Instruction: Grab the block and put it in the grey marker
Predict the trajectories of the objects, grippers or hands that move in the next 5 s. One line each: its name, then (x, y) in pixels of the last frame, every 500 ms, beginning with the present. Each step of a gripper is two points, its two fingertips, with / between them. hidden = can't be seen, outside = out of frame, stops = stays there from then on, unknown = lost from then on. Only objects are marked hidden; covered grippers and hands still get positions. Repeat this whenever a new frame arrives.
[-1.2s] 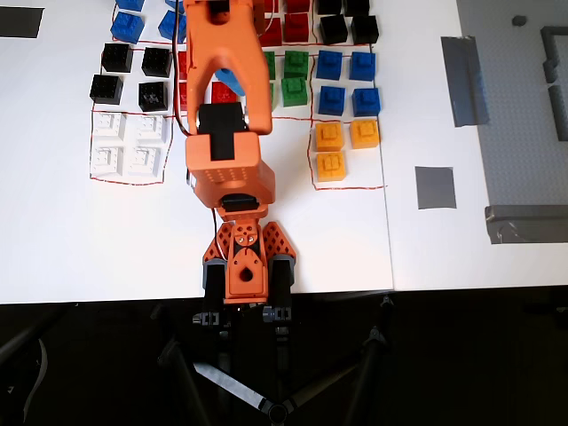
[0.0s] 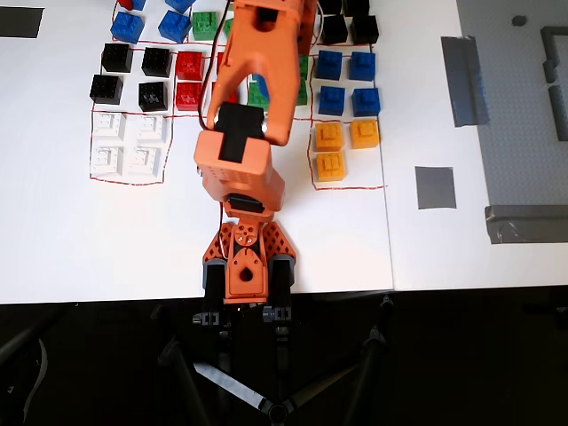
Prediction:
orange robot arm's blue gripper: (246, 79)/(280, 100) (312, 109)/(334, 139) (325, 125)/(341, 160) (326, 138)/(338, 175) (326, 144)/(337, 180) (327, 147)/(337, 179) (327, 151)/(336, 179) (327, 155)/(334, 181) (334, 156)/(340, 180) (373, 149)/(379, 172) (411, 141)/(418, 163)

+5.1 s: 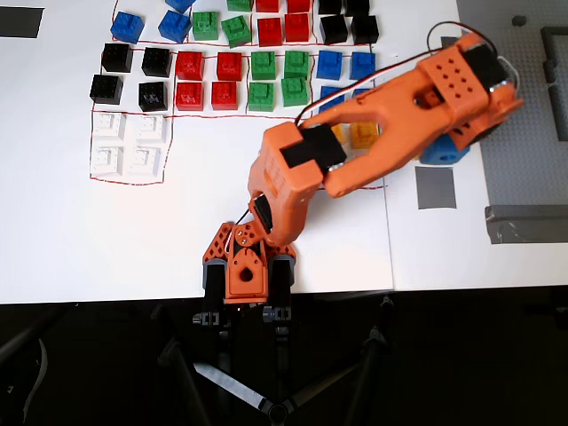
orange robot arm's blue gripper: (419, 139)/(426, 162) (426, 156)/(432, 179) (433, 173)/(439, 197) (435, 171)/(443, 200) (435, 165)/(446, 200) (445, 144)/(455, 178) (334, 91)/(359, 117) (248, 77)/(281, 99) (210, 78)/(246, 97) stops

